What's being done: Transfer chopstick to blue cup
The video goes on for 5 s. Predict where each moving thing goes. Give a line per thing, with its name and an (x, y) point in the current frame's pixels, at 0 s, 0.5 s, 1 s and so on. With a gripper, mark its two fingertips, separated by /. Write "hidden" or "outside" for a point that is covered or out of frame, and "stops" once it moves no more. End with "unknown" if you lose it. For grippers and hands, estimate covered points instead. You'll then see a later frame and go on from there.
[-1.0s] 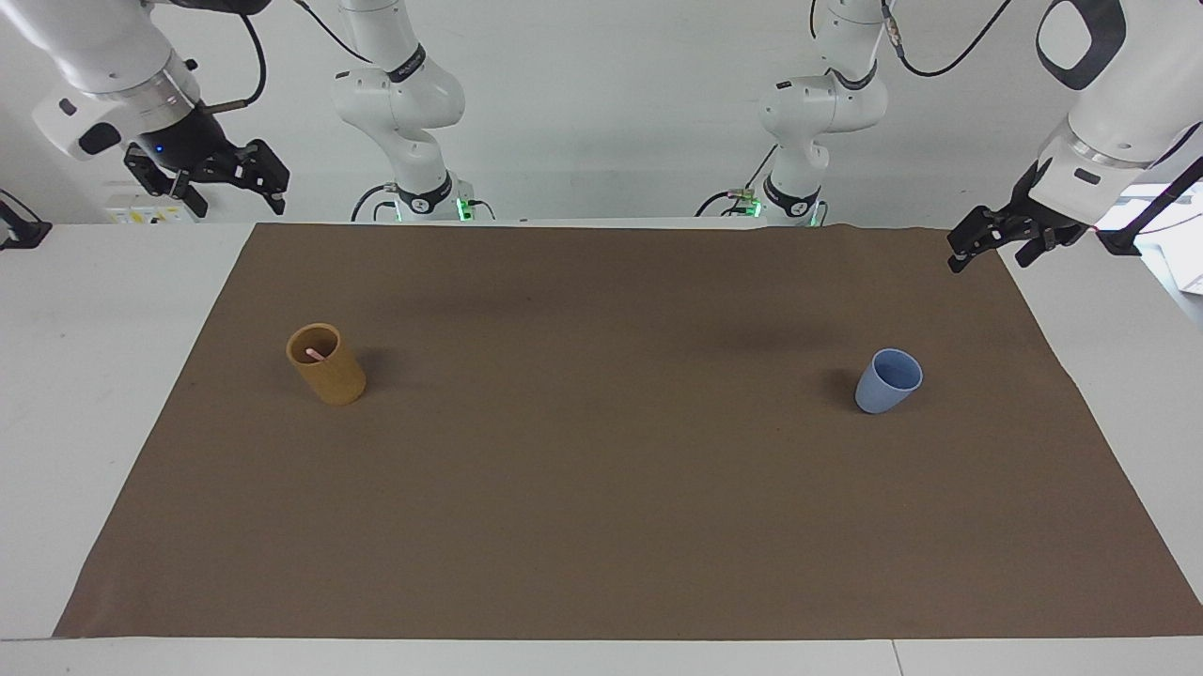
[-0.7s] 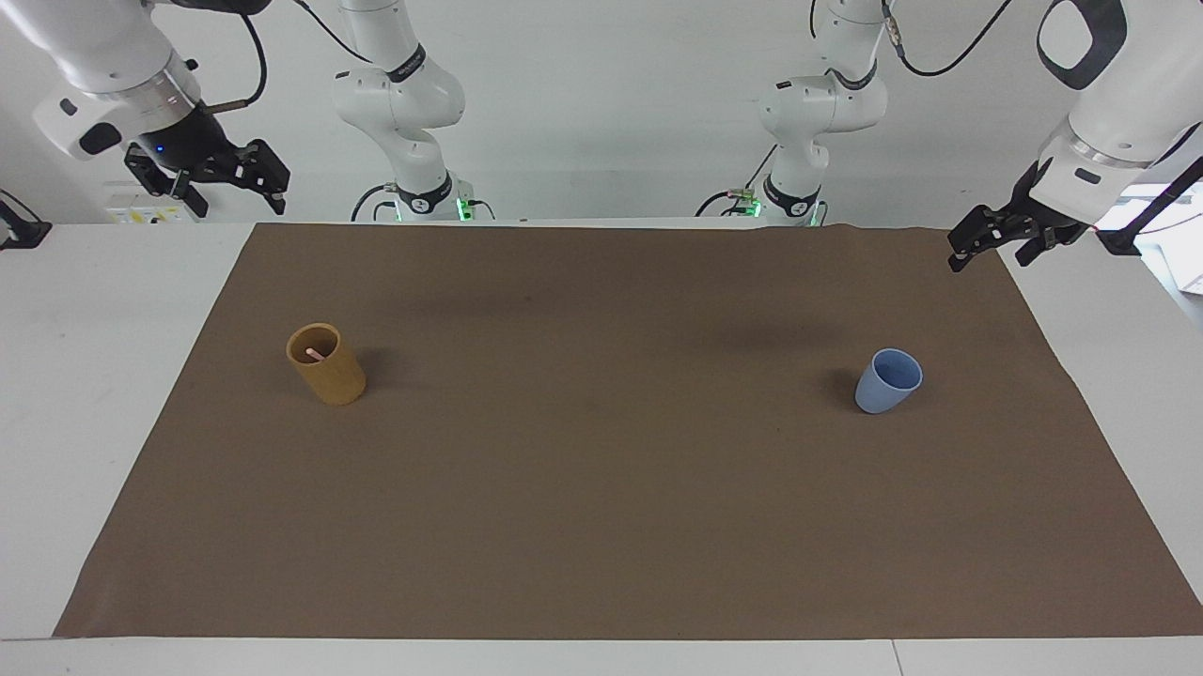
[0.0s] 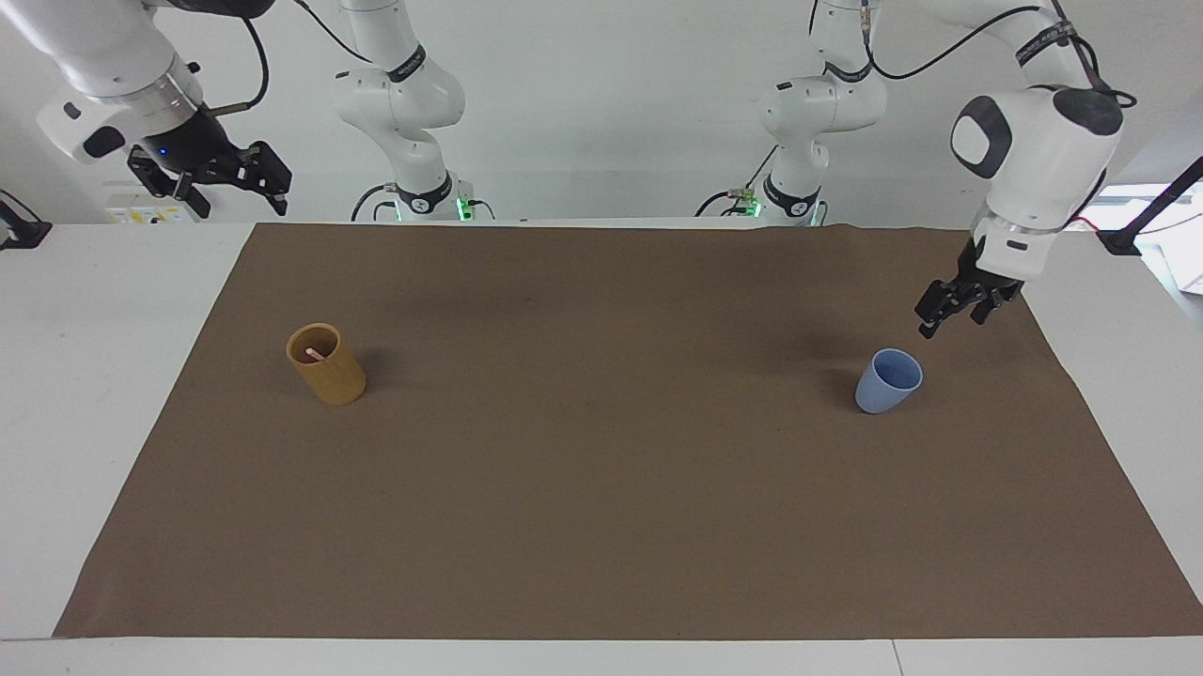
blue cup: (887, 381) (887, 381) (829, 386) (690, 362) (655, 354) stops
pink chopstick: (329, 368) (329, 368) (329, 368) (329, 368) (329, 368) (329, 368) (329, 368) (329, 368) (321, 344) (308, 264) (470, 240)
robot's left gripper: (927, 335)/(975, 321) (897, 370)/(926, 360) (862, 382)/(865, 381) (686, 350)/(689, 350) (666, 348)/(698, 343) (802, 291)/(860, 274) (949, 264)/(1006, 250) (930, 258)/(990, 251) stops
robot's right gripper: (208, 212)/(280, 210) (212, 214)/(283, 212) (214, 216)/(285, 214) (240, 294)/(309, 283) (265, 342)/(327, 315) (297, 370)/(347, 347) (304, 364)/(337, 348) (314, 361)/(330, 354) (306, 363)/(311, 361) (274, 276)/(280, 274) (458, 230)/(465, 228)

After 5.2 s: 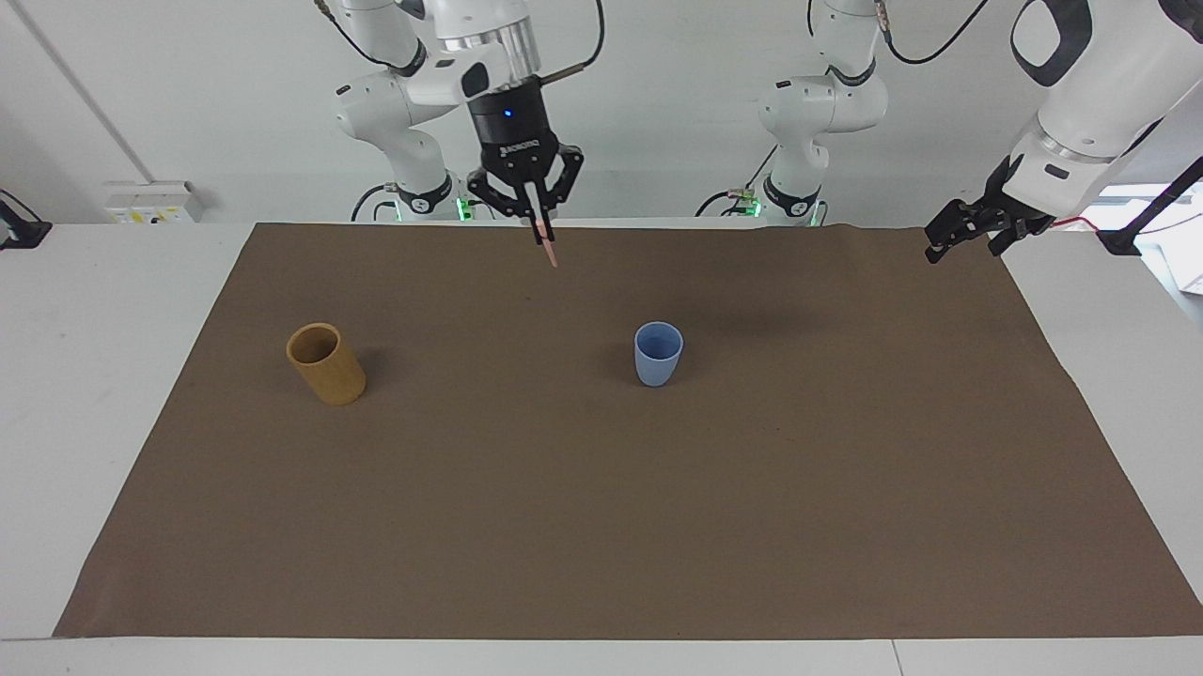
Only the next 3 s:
pink chopstick: (547, 240) (647, 304) (658, 337) (660, 359) stops
robot's right gripper: (530, 240)/(536, 238) (652, 308)/(657, 306) (662, 336)/(668, 335) (652, 337)/(666, 333) (561, 313)/(626, 307) (321, 237)/(399, 239) (209, 201)/(285, 200)

